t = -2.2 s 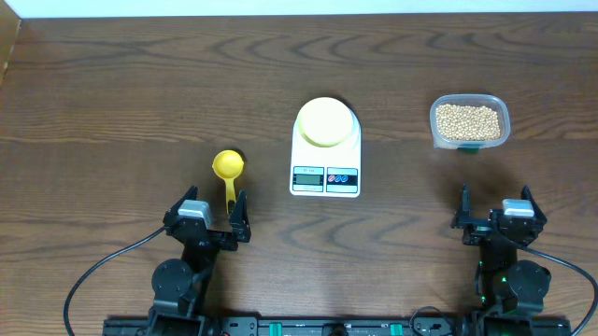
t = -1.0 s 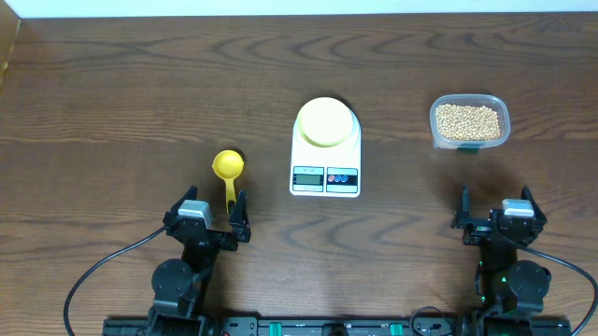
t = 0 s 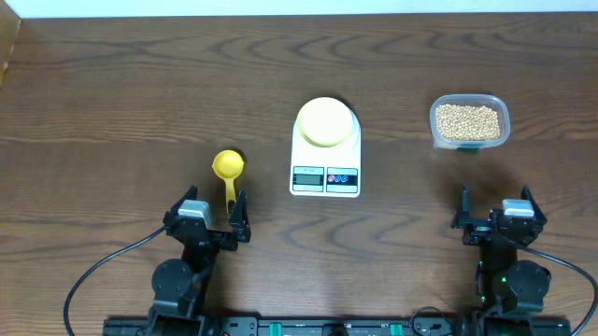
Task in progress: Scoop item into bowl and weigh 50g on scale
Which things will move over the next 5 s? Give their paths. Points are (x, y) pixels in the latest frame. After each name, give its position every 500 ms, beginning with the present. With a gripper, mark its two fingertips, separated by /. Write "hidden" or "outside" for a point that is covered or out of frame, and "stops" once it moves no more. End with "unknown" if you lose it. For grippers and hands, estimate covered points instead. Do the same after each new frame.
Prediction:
robot's left gripper: (198, 187)/(243, 193) (197, 187)/(243, 193) (197, 187)/(243, 193) (198, 189)/(244, 194) (197, 179)/(244, 183) (197, 165)/(244, 169) (192, 159)/(242, 162) (176, 149)/(228, 148) (178, 151)/(228, 148) (173, 171)/(221, 163) (173, 174)/(221, 166)

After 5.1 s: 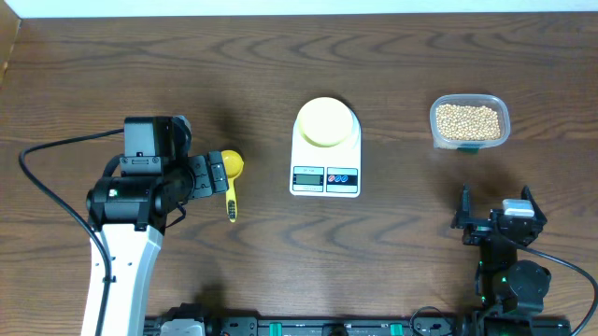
robot's left gripper: (173, 174)/(221, 167) (178, 178)/(224, 171) (183, 171)/(226, 165) (182, 168)/(224, 161) (186, 174)/(227, 168) (188, 174)/(228, 168) (188, 172)/(228, 168) (188, 165)/(228, 170) (188, 158)/(227, 166) (192, 157)/(223, 164) (201, 159)/(214, 162)

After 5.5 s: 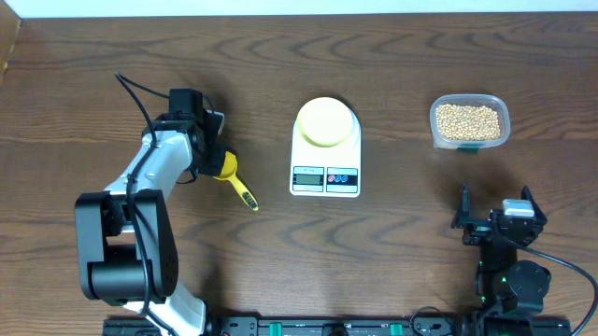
yellow measuring scoop: (230, 175) (230, 175) (230, 174) (230, 174) (231, 175) (231, 175) (234, 175) (235, 167) (229, 116) (243, 67) (270, 57)
robot's left gripper: (198, 159)/(217, 163) (194, 159)/(221, 163) (200, 163)/(226, 167) (206, 164)/(220, 166) (213, 165)/(214, 165) (213, 165)/(214, 165) (216, 165)/(218, 165) (218, 157)/(219, 158) (199, 89)/(201, 89) (216, 50)/(218, 50) (253, 41)/(255, 42)

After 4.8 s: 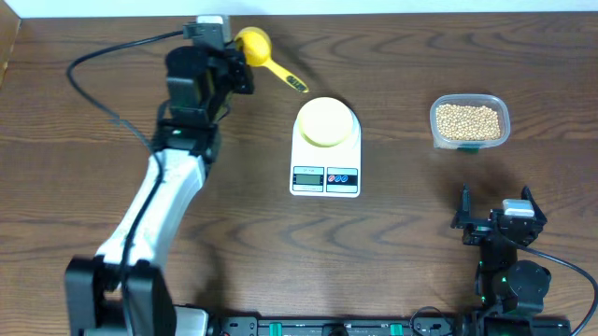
yellow measuring scoop: (264, 56) (278, 59) stops
robot's left gripper: (241, 40)/(243, 40) (254, 43)/(256, 43) (254, 43)/(256, 43) (254, 48)/(256, 48) stops

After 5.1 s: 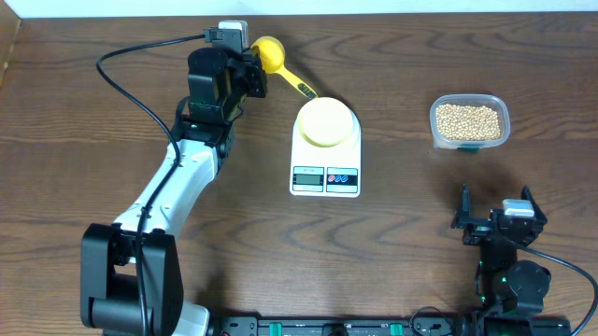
robot's right gripper: (466, 186)/(521, 189) (466, 186)/(521, 189) (466, 185)/(522, 189) (489, 173)/(552, 183) (495, 163)/(562, 172) (490, 93)/(560, 87) (462, 35)/(524, 7) outside outside outside outside

